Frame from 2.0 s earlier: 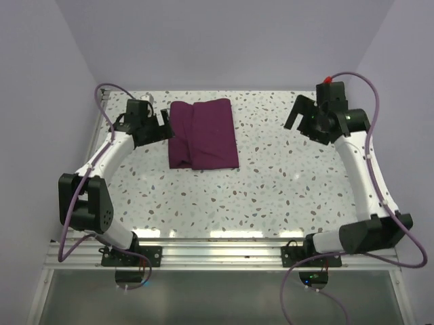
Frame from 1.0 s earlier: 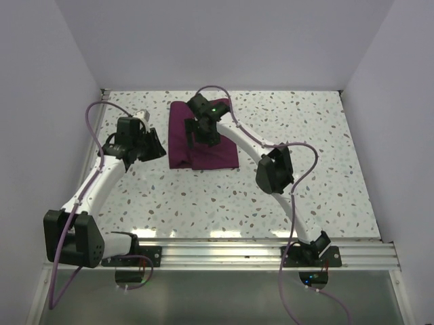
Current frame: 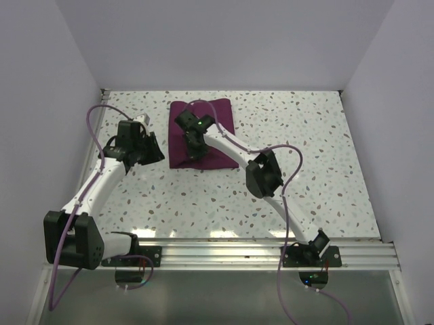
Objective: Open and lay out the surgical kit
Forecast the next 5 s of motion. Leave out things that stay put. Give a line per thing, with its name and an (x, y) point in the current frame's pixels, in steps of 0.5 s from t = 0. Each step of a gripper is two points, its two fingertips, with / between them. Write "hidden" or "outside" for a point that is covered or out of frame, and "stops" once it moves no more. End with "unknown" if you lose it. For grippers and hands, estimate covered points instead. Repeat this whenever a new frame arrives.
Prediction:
purple wrap cloth: (203, 134) (207, 136) (212, 138) (212, 138) (210, 137) (210, 137) (210, 137) (213, 138) (229, 140) stops
robot's left gripper: (158, 158)/(163, 157) (158, 146)/(163, 145) (198, 151)/(203, 152) (205, 165)/(209, 165) (193, 161)/(194, 161) (193, 161)/(193, 161) (193, 161)/(193, 161) (192, 161)/(192, 161) (184, 162)/(185, 162) (191, 149)/(210, 153) (201, 161)/(203, 161)
robot's right gripper: (197, 159)/(197, 159) (216, 135)/(216, 135) (213, 148)/(224, 147) (219, 161)/(231, 159) (205, 166)/(217, 164) (202, 169)/(208, 168) (208, 166)/(208, 166) (236, 130)/(236, 130) (286, 159)/(287, 159) (286, 148)/(308, 155) (289, 148)/(310, 154)

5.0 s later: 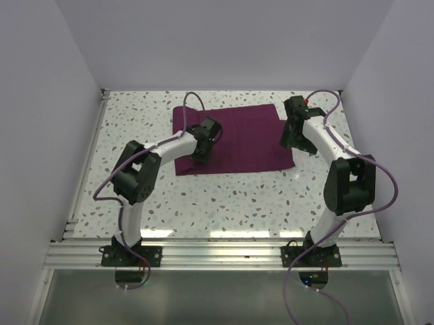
purple wrap cloth: (232, 140) (228, 140) (218, 141) (218, 141) (218, 141) (218, 142) (217, 144) (214, 159) (218, 177) stops
robot's left gripper: (201, 161)/(202, 161) (166, 145)/(167, 145) (141, 176)/(163, 173) (140, 175)/(163, 172) (139, 176)/(162, 173) (141, 163)/(164, 159) (141, 148)/(164, 143) (131, 129)/(154, 123) (140, 144)/(162, 138) (150, 133)/(170, 129) (139, 126)/(157, 121)
robot's right gripper: (289, 149)/(310, 154) (280, 128)/(300, 134) (276, 116)/(293, 124) (281, 124)/(293, 131) (285, 125)/(285, 125) (288, 124)/(288, 124) (272, 139)/(272, 139) (290, 195)/(290, 195) (285, 196)/(312, 201) (268, 145)/(292, 151) (277, 116)/(296, 125)

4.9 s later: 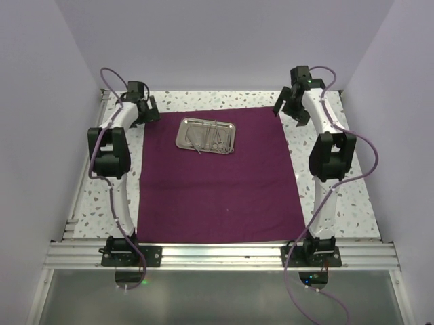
purple wrap cloth: (218, 177) (218, 176) (218, 172) (217, 167) stops
steel instrument tray: (205, 136) (206, 135) (206, 130) (206, 127) stops
flat steel scalpel handle: (194, 144) (194, 143) (194, 138) (194, 134) (194, 134) (194, 134) (194, 134) (194, 132) (191, 129) (185, 167) (186, 184)
flat steel scalpel handle: (203, 135) (203, 134) (203, 129) (203, 125) stops
flat steel scalpel handle: (206, 136) (206, 135) (206, 131) (206, 127) stops
thin steel tweezers: (208, 137) (208, 136) (208, 132) (208, 128) stops
steel ring-handled scissors and clamps: (220, 140) (220, 139) (220, 135) (220, 131) stops
robot's left gripper: (138, 126)/(156, 121) (151, 120)/(151, 120) (151, 112)/(151, 112) (139, 113)/(155, 104) (188, 110)/(201, 106) (189, 127)/(201, 124) (190, 132)/(194, 131) (194, 130)/(194, 130) (193, 123)/(193, 123) (182, 168)/(182, 168) (182, 136)/(196, 135)
robot's right gripper: (277, 117)/(296, 125) (276, 127)/(285, 131) (281, 123)/(281, 123) (285, 121)/(301, 132) (292, 132)/(310, 145) (296, 156)/(317, 169) (298, 161)/(318, 173) (299, 165)/(320, 176) stops

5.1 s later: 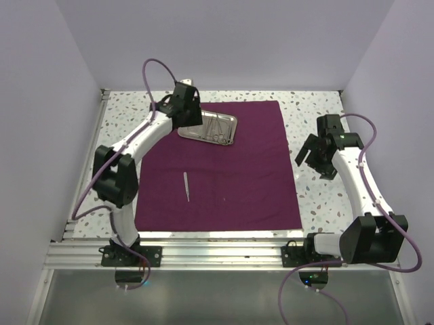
flat steel scalpel handle: (204, 125) (204, 125) (204, 125) (204, 125) (204, 125) (202, 125) (199, 125) (191, 126) (186, 151) (187, 184) (188, 188)
robot's left gripper: (186, 123)/(199, 122) (192, 115)/(202, 114) (192, 115)/(200, 114) (197, 113)/(202, 113) (199, 114)/(202, 114) (199, 115)/(199, 115) (200, 117)/(200, 117) (191, 118)/(191, 118) (188, 140)/(188, 140) (184, 162)/(195, 162) (198, 123)/(207, 123)
robot's right gripper: (300, 165)/(320, 176) (303, 165)/(324, 176) (304, 166)/(325, 177) (305, 168)/(325, 178) (304, 172)/(325, 182) (304, 172)/(325, 183) (302, 172)/(322, 183) (300, 171)/(321, 182) (300, 172)/(320, 183) (300, 174)/(320, 185) (303, 172)/(323, 183)

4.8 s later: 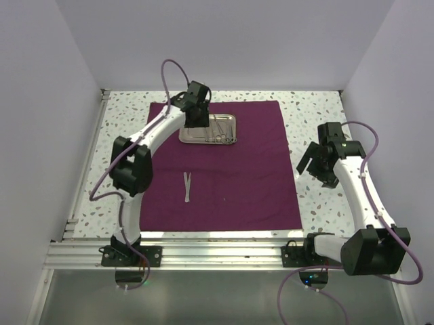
flat steel scalpel handle: (205, 129) (205, 129) (205, 129) (205, 129) (205, 129) (204, 129) (202, 128) (197, 125) (190, 151) (186, 184) (185, 187)
robot's left gripper: (195, 126)/(205, 126) (199, 128)/(206, 128) (198, 127)/(205, 127) (199, 128)/(205, 128) (199, 124)/(204, 124) (194, 117)/(200, 117) (202, 117)/(202, 117) (204, 116)/(204, 116) (194, 128)/(194, 128) (190, 169)/(191, 169) (202, 119)/(209, 119)

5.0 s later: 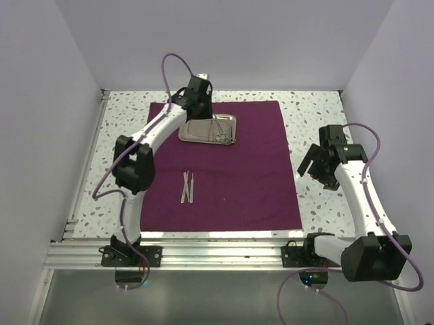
thin steel tweezers: (210, 130) (210, 130) (209, 130) (209, 130) (209, 130) (208, 130) (203, 129) (205, 140) (215, 170) (220, 183) (220, 183)
robot's left gripper: (204, 116)/(210, 116) (206, 123)/(211, 123) (203, 122)/(207, 122) (203, 122)/(207, 122) (204, 120)/(208, 120) (207, 121)/(210, 121) (203, 124)/(203, 124) (201, 129)/(201, 129) (216, 160)/(216, 160) (212, 170)/(225, 169) (203, 118)/(214, 116)

